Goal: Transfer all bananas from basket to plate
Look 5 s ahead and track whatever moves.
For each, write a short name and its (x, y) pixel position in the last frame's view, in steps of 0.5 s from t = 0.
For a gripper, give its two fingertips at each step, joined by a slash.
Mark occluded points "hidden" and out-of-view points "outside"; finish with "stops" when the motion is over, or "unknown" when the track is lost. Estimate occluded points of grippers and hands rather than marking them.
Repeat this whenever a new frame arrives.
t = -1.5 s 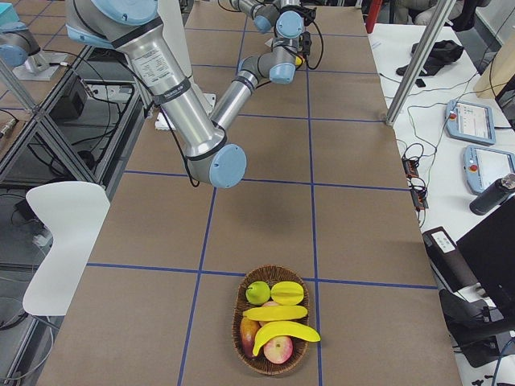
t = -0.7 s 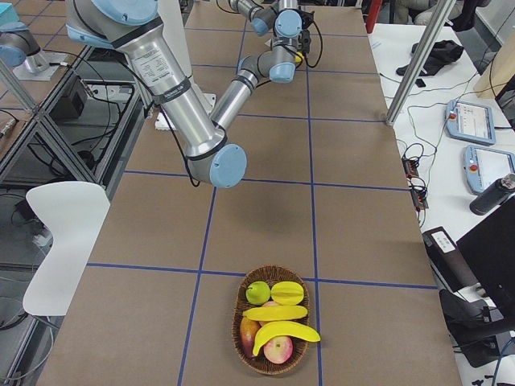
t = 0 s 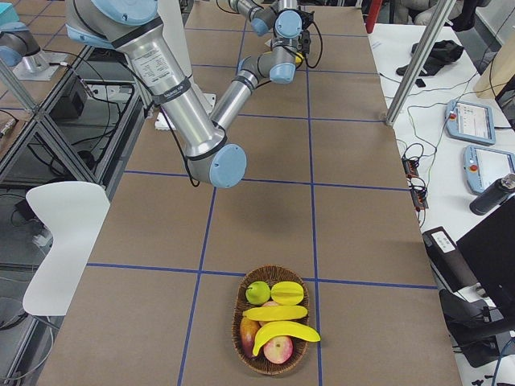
yellow banana: (287, 58) (283, 56) (278, 53) (285, 43) (293, 30) (290, 30) (284, 29) (284, 30) (286, 31) (288, 33) (290, 35)
robot's left gripper: (286, 62)/(288, 59) (285, 62)/(288, 59) (287, 58)/(290, 56) (296, 40)/(299, 38) (300, 30)/(304, 29) (294, 29)/(298, 30) (288, 27)/(290, 30) (289, 29)/(291, 32) (291, 30)/(294, 33) (294, 30)/(296, 34) (294, 28)/(298, 34)
robot's right gripper: (276, 51)/(276, 62) (275, 46)/(276, 67) (279, 55)/(279, 78) (288, 81)/(286, 104) (295, 108)/(291, 131) (300, 123)/(294, 146) (300, 127)/(295, 150) stops

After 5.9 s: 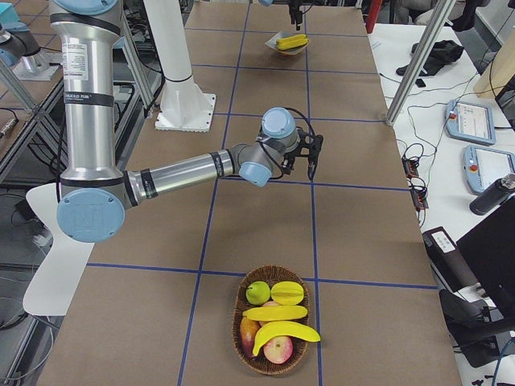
straight yellow banana: (275, 313) (275, 313) (275, 313) (275, 313) (275, 313) (275, 313) (275, 313) (275, 313) (275, 313) (278, 308) (284, 296)
robot's right gripper: (299, 143)/(292, 166) (287, 179)/(280, 203) (281, 230)/(274, 257) (272, 267)/(268, 296) (264, 290)/(259, 320) (260, 297)/(255, 327) (260, 299)/(255, 328) (262, 298)/(257, 327) (261, 299)/(257, 325) (260, 306)/(259, 319) (264, 292)/(264, 304)

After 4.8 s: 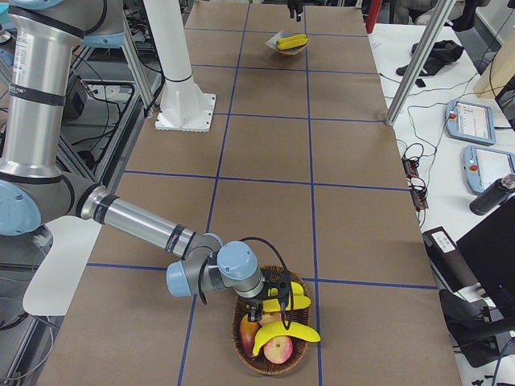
straight yellow banana: (281, 304) (288, 288) (294, 271) (301, 244) (305, 186) (309, 128) (303, 94) (292, 80) (296, 71) (300, 63) (299, 61)
robot's left gripper: (292, 17)/(298, 20) (293, 17)/(299, 20) (293, 17)/(299, 20) (297, 18)/(303, 20) (302, 26)/(310, 27) (299, 41)/(307, 42) (293, 50)/(299, 51) (296, 57)/(306, 54) (298, 59)/(310, 55) stops
robot's right gripper: (263, 300)/(262, 312) (265, 290)/(264, 303) (268, 286)/(268, 299) (286, 243)/(287, 255) (309, 182)/(310, 193) (304, 117)/(304, 125) (288, 87)/(287, 95) (280, 73)/(280, 82) (283, 62)/(282, 71) stops

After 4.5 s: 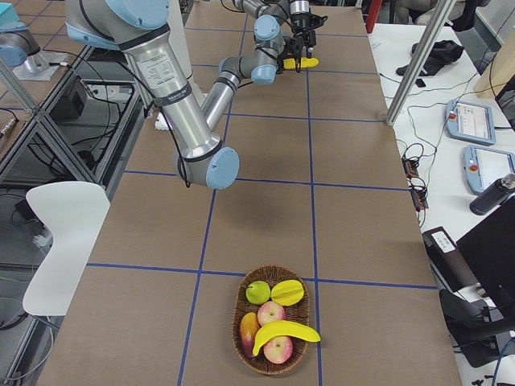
straight yellow banana: (300, 63) (299, 61) (298, 60) (297, 60) (296, 61) (296, 59) (295, 56) (293, 47) (292, 35) stops
robot's left gripper: (296, 62)/(309, 58) (297, 63)/(309, 58) (296, 64)/(308, 60) (296, 64)/(307, 61) (298, 65)/(304, 63) (298, 64)/(303, 63) (295, 57)/(300, 56) (298, 41)/(302, 40) (296, 34)/(299, 35) stops
robot's right gripper: (284, 60)/(282, 69) (282, 58)/(281, 67) (282, 58)/(281, 67) (282, 58)/(281, 67) (281, 58)/(280, 67) (279, 50)/(278, 71) (280, 61)/(279, 82) (288, 85)/(285, 106) (293, 100)/(289, 120) (295, 104)/(291, 123) (295, 106)/(291, 126)

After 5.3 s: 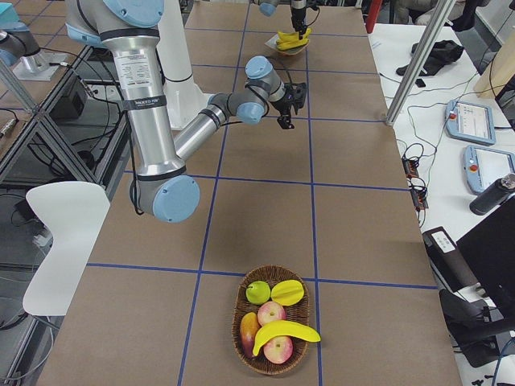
robot's right gripper: (297, 108)/(292, 127) (298, 110)/(293, 129) (298, 110)/(294, 129) (299, 110)/(294, 130) (299, 111)/(294, 130) (298, 125)/(295, 144) (306, 162)/(306, 182) (306, 216)/(307, 240) (295, 266)/(294, 296) (287, 297)/(286, 330) (280, 306)/(278, 339)

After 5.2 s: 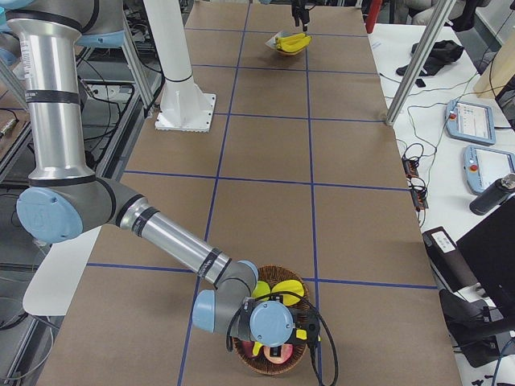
large curved banana: (285, 331) (285, 331) (285, 331) (285, 331) (286, 331) (290, 331) (295, 330) (306, 280) (319, 212) (332, 144) (317, 116)
robot's left gripper: (298, 25)/(305, 30) (298, 24)/(305, 29) (297, 24)/(304, 29) (297, 24)/(304, 29) (297, 24)/(304, 29) (297, 24)/(304, 28) (297, 24)/(304, 28) (297, 24)/(304, 28) (300, 25)/(306, 28) (303, 28)/(308, 30) (305, 39)/(310, 38)
robot's right gripper: (279, 308)/(278, 342) (280, 310)/(279, 342) (277, 311)/(276, 343) (277, 310)/(276, 342) (277, 311)/(275, 340) (276, 317)/(275, 332) (284, 305)/(285, 319) (305, 271)/(307, 285) (320, 202)/(324, 213) (316, 137)/(320, 147) (297, 99)/(300, 108)

